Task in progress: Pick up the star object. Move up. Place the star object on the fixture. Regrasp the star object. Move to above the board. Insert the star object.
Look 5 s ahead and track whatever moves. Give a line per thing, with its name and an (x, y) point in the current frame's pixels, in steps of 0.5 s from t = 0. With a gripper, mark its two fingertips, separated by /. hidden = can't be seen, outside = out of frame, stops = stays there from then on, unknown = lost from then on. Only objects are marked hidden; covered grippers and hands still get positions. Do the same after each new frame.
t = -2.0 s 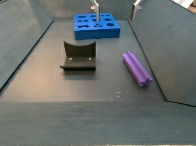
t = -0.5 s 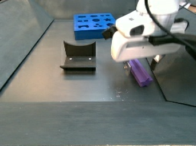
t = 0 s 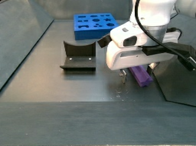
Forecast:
purple star peg: (137, 68) (134, 68) (134, 69) (135, 61) (136, 54) (138, 45) (144, 30) (134, 14) (121, 7) (108, 3) (99, 7)
gripper: (125, 81)/(146, 76) (132, 79)/(141, 77) (131, 79)/(141, 77) (132, 75)/(142, 73) (134, 67)/(144, 65) (136, 56)/(147, 54) (141, 41)/(153, 39) (131, 25)/(144, 25) (114, 19)/(127, 19) (102, 17)/(114, 17) (92, 19)/(105, 19)

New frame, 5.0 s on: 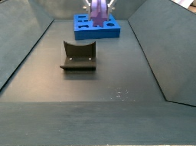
purple star peg: (99, 7) (90, 7) (82, 10) (80, 23) (79, 40) (78, 45) stops
gripper: (92, 19)/(105, 19) (83, 20)/(96, 19) (74, 19)/(87, 18) (74, 35)/(85, 35) (73, 51)/(84, 51) (67, 55)/(89, 55) (63, 41)/(88, 41) (60, 24)/(86, 23) outside outside outside

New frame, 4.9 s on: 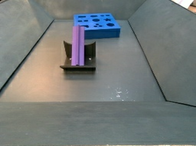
purple star peg: (78, 46) (78, 46) (78, 46) (78, 46) (78, 46) (78, 46) (78, 46) (80, 45) (82, 35) (82, 20) (82, 4)
gripper: outside outside outside outside outside (66, 11)/(91, 9) (68, 28)/(91, 26) (75, 36)/(85, 36) (76, 26)/(86, 25) (75, 10)/(87, 10) outside

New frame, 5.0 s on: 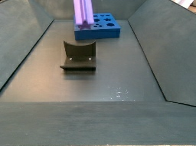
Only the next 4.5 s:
purple star peg: (82, 4) (84, 0) hidden hidden hidden hidden (111, 0) (111, 1) (110, 3) (109, 4)

